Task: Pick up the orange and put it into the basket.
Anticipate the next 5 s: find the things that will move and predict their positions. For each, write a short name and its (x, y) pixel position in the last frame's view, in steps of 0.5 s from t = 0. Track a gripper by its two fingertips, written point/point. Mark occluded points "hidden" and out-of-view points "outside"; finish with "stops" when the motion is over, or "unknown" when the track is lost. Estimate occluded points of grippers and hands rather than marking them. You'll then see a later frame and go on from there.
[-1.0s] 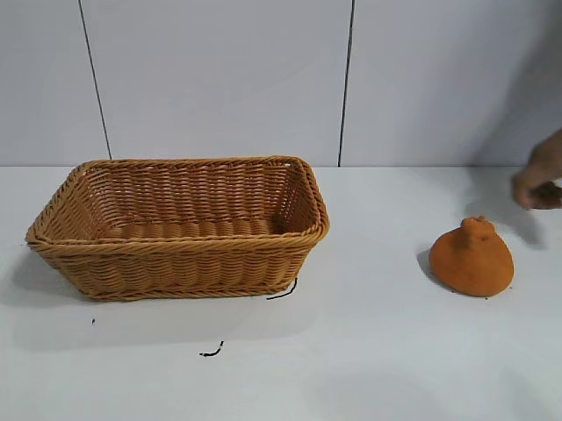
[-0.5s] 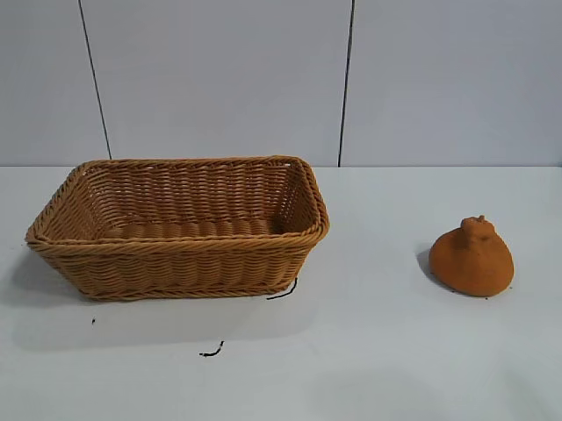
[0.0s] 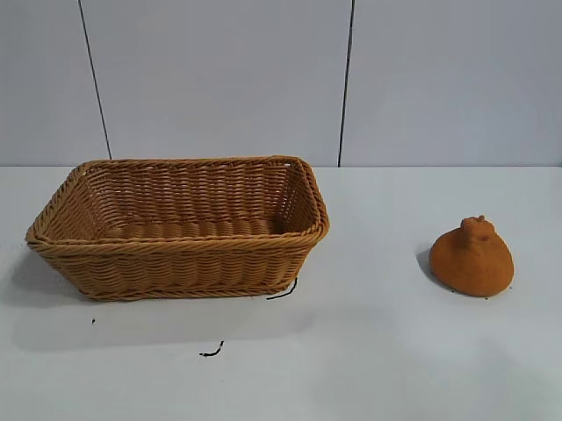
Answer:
orange plush fruit: (472, 258) (472, 258) (472, 258) (473, 258) (474, 258) (477, 250) (470, 131) (400, 91) (326, 137) (252, 186) (191, 228)
black robot gripper: outside (560, 146)/(560, 153) (498, 156)/(560, 164) (471, 193)/(544, 195) (463, 238)/(520, 230) (463, 264)/(498, 247) (460, 144)/(493, 127) (389, 106)/(423, 86) (307, 130)/(354, 112) (223, 157)/(286, 142) (176, 171)/(251, 160)

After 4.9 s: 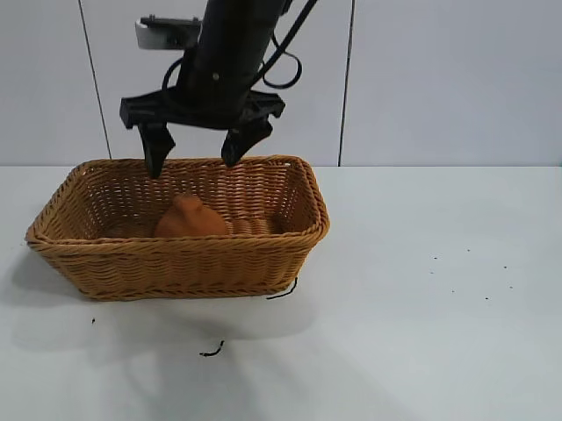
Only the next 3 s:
black robot gripper: (154, 179)/(229, 167) (295, 128)/(364, 123) (406, 107)/(475, 106) (421, 106)/(491, 109) outside outside outside

